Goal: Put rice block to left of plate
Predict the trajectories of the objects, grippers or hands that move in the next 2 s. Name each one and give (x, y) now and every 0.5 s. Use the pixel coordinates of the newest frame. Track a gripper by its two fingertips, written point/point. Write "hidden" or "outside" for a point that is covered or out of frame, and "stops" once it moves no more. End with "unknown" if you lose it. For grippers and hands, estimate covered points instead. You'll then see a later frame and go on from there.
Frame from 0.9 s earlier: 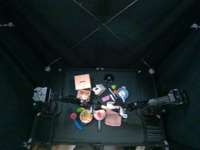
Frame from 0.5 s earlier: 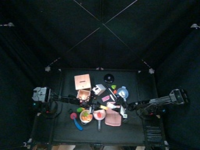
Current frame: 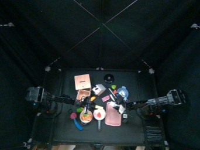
white rice block: (114, 104) (105, 104) (101, 102) (99, 103) (99, 103)
yellow sushi topping: (99, 107) (94, 107) (91, 109) stops
left gripper: (96, 109)/(97, 105) (91, 108)/(92, 105) (88, 110)/(90, 106) stops
right gripper: (113, 107)/(115, 102) (102, 106)/(105, 101) (98, 104)/(100, 100) (97, 105)/(99, 101) (97, 105)/(98, 100)

